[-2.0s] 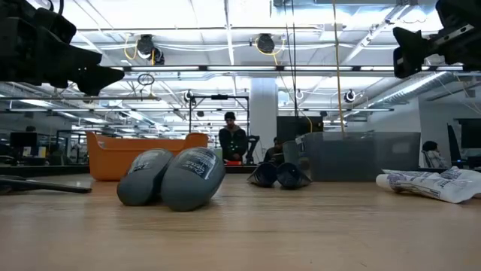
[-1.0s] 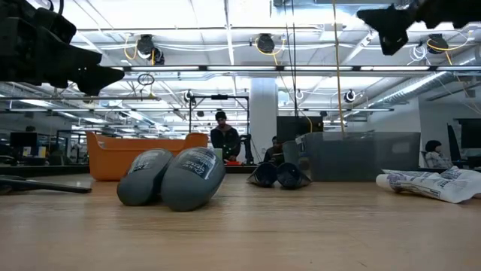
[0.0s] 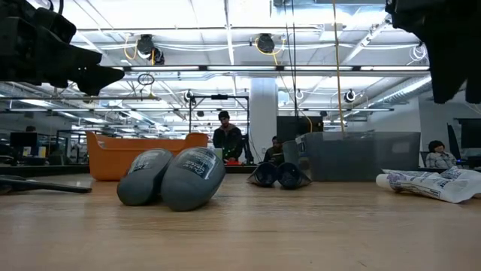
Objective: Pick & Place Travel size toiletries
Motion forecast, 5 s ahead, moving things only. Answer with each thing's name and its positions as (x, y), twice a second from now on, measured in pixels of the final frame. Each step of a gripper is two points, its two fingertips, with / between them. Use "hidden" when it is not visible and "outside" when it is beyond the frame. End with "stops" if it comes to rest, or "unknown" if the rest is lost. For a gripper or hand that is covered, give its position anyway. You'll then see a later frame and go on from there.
white toothpaste tube with red markings: (470, 180) (470, 180) (470, 180) (470, 181) (468, 181) (464, 181) (459, 180) (464, 179) (455, 149) (419, 113) (377, 78)
white toothpaste tube with purple markings: (418, 179) (418, 179) (418, 179) (412, 179) (407, 179) (404, 179) stops
robot's right gripper: (434, 105)/(463, 107) (437, 158)/(467, 149) (451, 202)/(479, 190) (451, 216)/outside (440, 211)/(462, 206) (448, 213)/(465, 209) (451, 214)/(462, 210) (442, 193)/(449, 192) (419, 151)/(425, 153) (388, 109)/(388, 113) (334, 71)/(333, 76)

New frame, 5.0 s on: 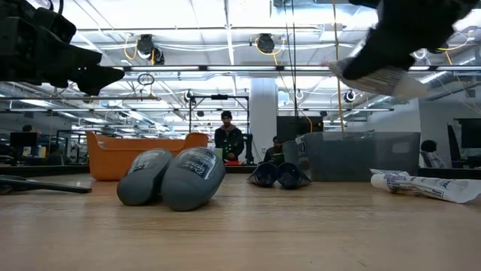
white toothpaste tube with red markings: (377, 78) (363, 77) (349, 77) (345, 84) (342, 99) (331, 108) (317, 123) (317, 142) hidden hidden hidden
robot's right gripper: (334, 71)/(333, 76) (319, 54)/(318, 57) (333, 66)/(333, 67) (333, 78)/(334, 78) (331, 94)/(333, 94) (319, 103)/(321, 104) (306, 117)/(308, 118) (310, 137)/(312, 137) (310, 137)/(312, 138) (306, 134)/(312, 136) (290, 94)/(294, 97)

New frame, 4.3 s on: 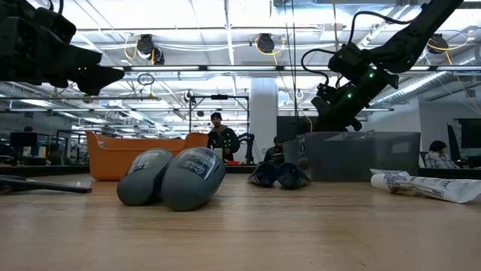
robot's right gripper: (309, 137)/(313, 138) (298, 115)/(303, 117) (280, 67)/(281, 74) (304, 21)/(299, 35) (323, 43)/(314, 57) (323, 44)/(314, 57) (323, 44)/(314, 57) (324, 49)/(315, 61) (344, 55)/(341, 67) (381, 146)/(391, 150) (376, 161)/(390, 160)

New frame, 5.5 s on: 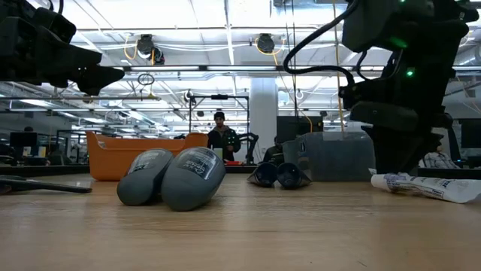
white toothpaste tube with purple markings: (399, 179) (412, 178) (409, 178) (399, 178) (397, 178) (396, 178) (394, 169) (382, 158) (369, 144) (360, 114) (352, 84)
robot's right gripper: (379, 189)/(392, 183) (407, 193)/(418, 186) (375, 188)/(389, 183) (386, 200)/(396, 196) (391, 201)/(396, 198) (391, 201)/(395, 198) (377, 176)/(380, 174) (366, 163)/(367, 162) (348, 150)/(348, 150) (345, 136)/(345, 137) (338, 93)/(337, 96)

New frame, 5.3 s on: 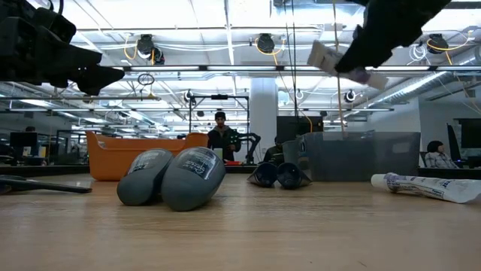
white toothpaste tube with purple markings: (346, 66) (337, 54) (328, 43) (308, 69) (313, 102) (329, 128) (333, 138) hidden hidden hidden hidden
robot's right gripper: (330, 64)/(329, 68) (326, 40)/(325, 45) (315, 43)/(314, 46) (299, 70)/(300, 71) (307, 102)/(309, 102) (325, 132)/(327, 132) (327, 136)/(329, 135) (324, 134)/(329, 133) (297, 94)/(300, 99) (290, 72)/(289, 78) (340, 26)/(332, 46)

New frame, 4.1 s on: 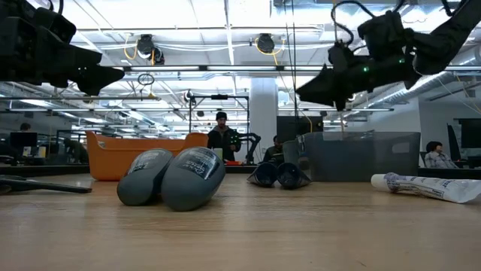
robot's right gripper: (293, 88)/(295, 93) (297, 68)/(296, 74) (349, 23)/(340, 44) (411, 168)/(408, 168) (406, 206)/(405, 199) (389, 204)/(386, 198) (375, 201)/(374, 195) (382, 203)/(380, 199) (378, 202)/(376, 198) stops

